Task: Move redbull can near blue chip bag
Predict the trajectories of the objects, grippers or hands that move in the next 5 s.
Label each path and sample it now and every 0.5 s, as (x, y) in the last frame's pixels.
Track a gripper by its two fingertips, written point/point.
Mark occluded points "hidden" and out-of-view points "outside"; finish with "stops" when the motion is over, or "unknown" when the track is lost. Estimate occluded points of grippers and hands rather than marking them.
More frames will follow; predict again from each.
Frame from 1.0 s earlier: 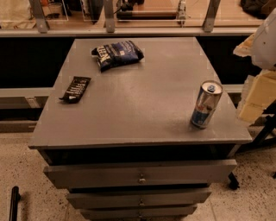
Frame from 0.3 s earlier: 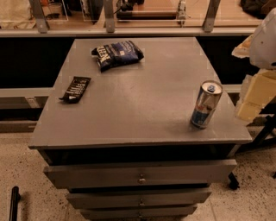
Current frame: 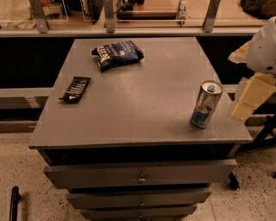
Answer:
silver and blue Red Bull can: (206, 105) (206, 105) (206, 105) (206, 105) (206, 105) (205, 104) (204, 104) (197, 98) (179, 83) (162, 74) (147, 68)
robot gripper with yellow fingers: (234, 120)/(230, 58) (217, 118)/(221, 61) (209, 115)/(215, 67) (204, 112)/(211, 73) (200, 108)/(206, 80) (199, 106)/(205, 80) (198, 104)/(204, 80) (191, 97)/(197, 75) (172, 81)/(179, 60) (156, 71)/(162, 51) (139, 65)/(146, 45)

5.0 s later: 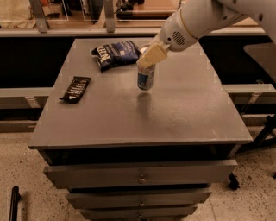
silver and blue Red Bull can: (147, 68) (140, 60) (138, 54) (134, 49) (131, 44) (131, 47) (130, 52) (126, 55) stops
robot gripper with yellow fingers: (139, 65)/(146, 45) (131, 57)/(139, 39) (129, 51)/(135, 34) (125, 46)/(132, 29) (122, 39)/(128, 24) (120, 42)/(127, 26) (119, 47)/(126, 31) (117, 50)/(124, 34) (117, 51)/(123, 34) (122, 52)/(128, 36) (127, 53)/(132, 37)

